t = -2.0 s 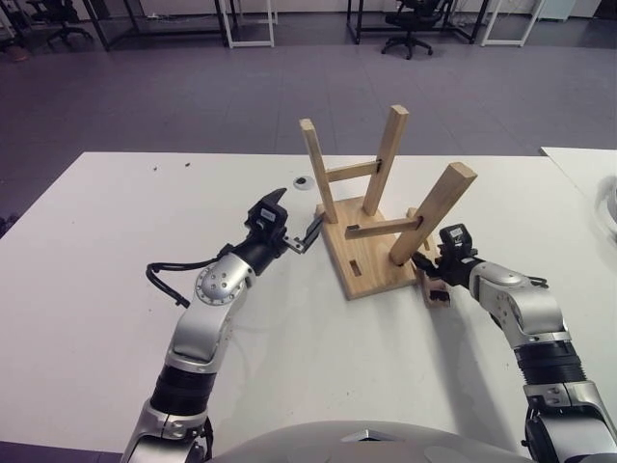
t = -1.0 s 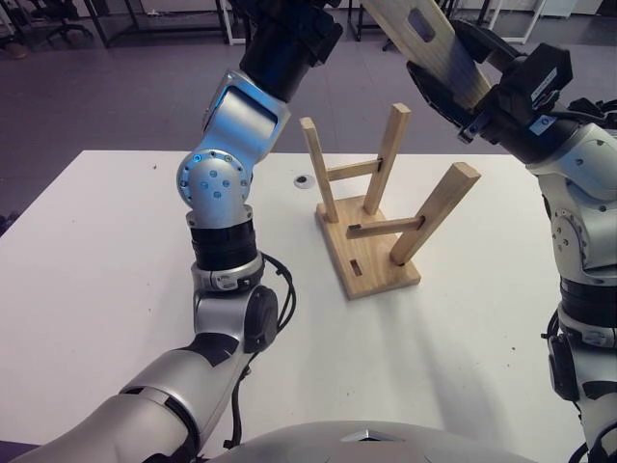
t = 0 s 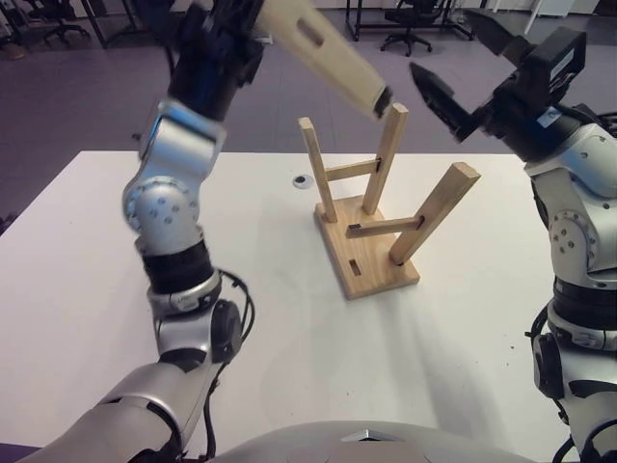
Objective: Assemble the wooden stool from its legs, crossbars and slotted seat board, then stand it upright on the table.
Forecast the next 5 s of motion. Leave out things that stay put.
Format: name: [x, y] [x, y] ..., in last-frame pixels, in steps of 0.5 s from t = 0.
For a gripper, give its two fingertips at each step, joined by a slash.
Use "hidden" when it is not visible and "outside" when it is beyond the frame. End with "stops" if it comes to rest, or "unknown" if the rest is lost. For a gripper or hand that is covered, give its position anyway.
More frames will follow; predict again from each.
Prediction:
wooden stool assembly: [377, 214] [377, 214] [375, 215] [350, 219] [350, 221] [348, 222] [350, 220] [357, 220] [365, 221] [367, 219] [357, 222]
slotted wooden leg: [308, 37] [280, 213] [269, 225] [258, 232] [277, 228] [288, 227] [295, 227] [304, 228] [317, 233] [320, 233] [307, 233]
left gripper: [238, 0]/[269, 0] [245, 181]/[265, 172] [234, 195]/[254, 187] [223, 203]/[239, 195] [248, 194]/[272, 187] [264, 193]/[291, 189] [274, 194]/[303, 190] [291, 186]/[319, 182] [313, 132]/[340, 131] [314, 51]/[345, 59] [259, 103]/[282, 109]
right gripper: [410, 63]/[463, 11] [445, 120]/[481, 109] [472, 123]/[504, 128] [370, 217]/[397, 205] [380, 204]/[410, 193] [396, 159]/[435, 146] [375, 161]/[404, 142] [344, 197]/[357, 168] [365, 154]/[390, 120] [407, 66]/[455, 41] [382, 178]/[410, 161]

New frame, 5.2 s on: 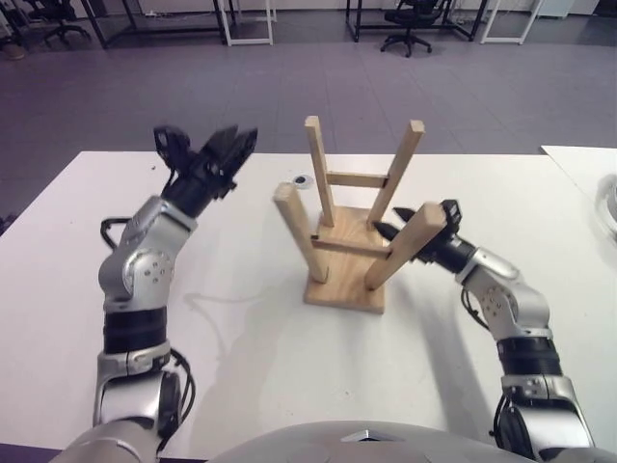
wooden stool assembly: [353, 224] [354, 248] [349, 260] [336, 253] [345, 238] [344, 249] [348, 241] [354, 226] [371, 207] [376, 213] [356, 234]
slotted wooden leg: [302, 232] [326, 278] [356, 297] [395, 279] [405, 215] [400, 214] [403, 199] [410, 175] [416, 157] hidden hidden
left gripper: [237, 124]/[257, 129] [257, 228]/[273, 243] [262, 289]/[277, 308] [245, 285]/[263, 301] [244, 258]/[263, 275] [240, 284]/[252, 308] [250, 273]/[259, 296] [264, 249]/[271, 269] [272, 214]/[279, 223] [272, 203]/[279, 193] [247, 214]/[252, 196]
right gripper: [372, 223]/[392, 208] [388, 245]/[412, 229] [398, 272]/[423, 255] [397, 307]/[423, 288] [423, 285]/[449, 267] [431, 327]/[446, 293] [432, 304]/[443, 273] [434, 259]/[443, 237] [461, 213]/[461, 204] [474, 202]/[467, 212] [455, 192]/[455, 212]

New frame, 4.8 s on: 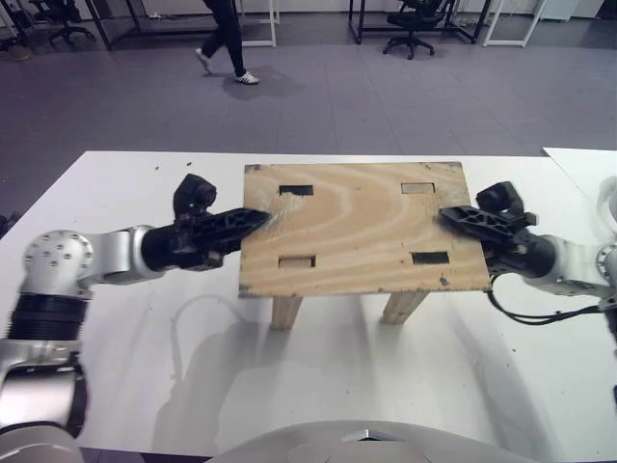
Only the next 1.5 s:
left gripper: [264, 230]/[271, 215] [221, 190]/[223, 167] [189, 180]/[208, 166] [170, 189]/[213, 191]
right gripper: [439, 212]/[441, 229] [479, 163]/[476, 187] [480, 163]/[496, 181] [460, 191]/[503, 195]

